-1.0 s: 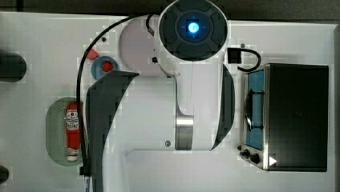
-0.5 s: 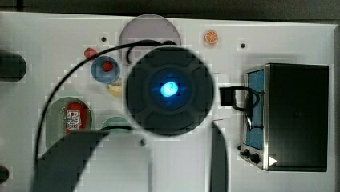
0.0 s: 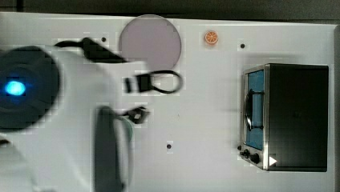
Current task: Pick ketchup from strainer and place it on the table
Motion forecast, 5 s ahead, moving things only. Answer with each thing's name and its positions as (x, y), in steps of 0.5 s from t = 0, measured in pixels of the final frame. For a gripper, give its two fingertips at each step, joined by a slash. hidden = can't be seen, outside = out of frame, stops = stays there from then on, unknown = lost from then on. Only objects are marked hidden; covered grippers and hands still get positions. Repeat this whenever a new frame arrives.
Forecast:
red ketchup bottle: hidden (75, 130) (75, 130) (75, 130) (75, 130) hidden hidden (65, 136) (109, 120) (155, 104) (182, 99)
gripper: (134, 109)/(101, 89) (73, 123)/(41, 116) (49, 130)/(18, 128) (72, 132)/(46, 131) (83, 128)/(59, 127) (86, 116)/(63, 114) (79, 117)/(63, 116) (71, 126)/(53, 122) (61, 106)/(40, 101) (145, 75)/(124, 69) (224, 85)/(206, 75)

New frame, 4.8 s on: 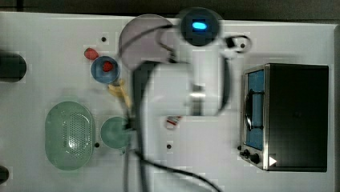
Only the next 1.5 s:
red ketchup bottle: (183, 94) (180, 106) (175, 121) (171, 132)
gripper: (201, 78)/(183, 70) (227, 92)/(210, 82) (195, 107)/(179, 101) (186, 109)/(167, 103)

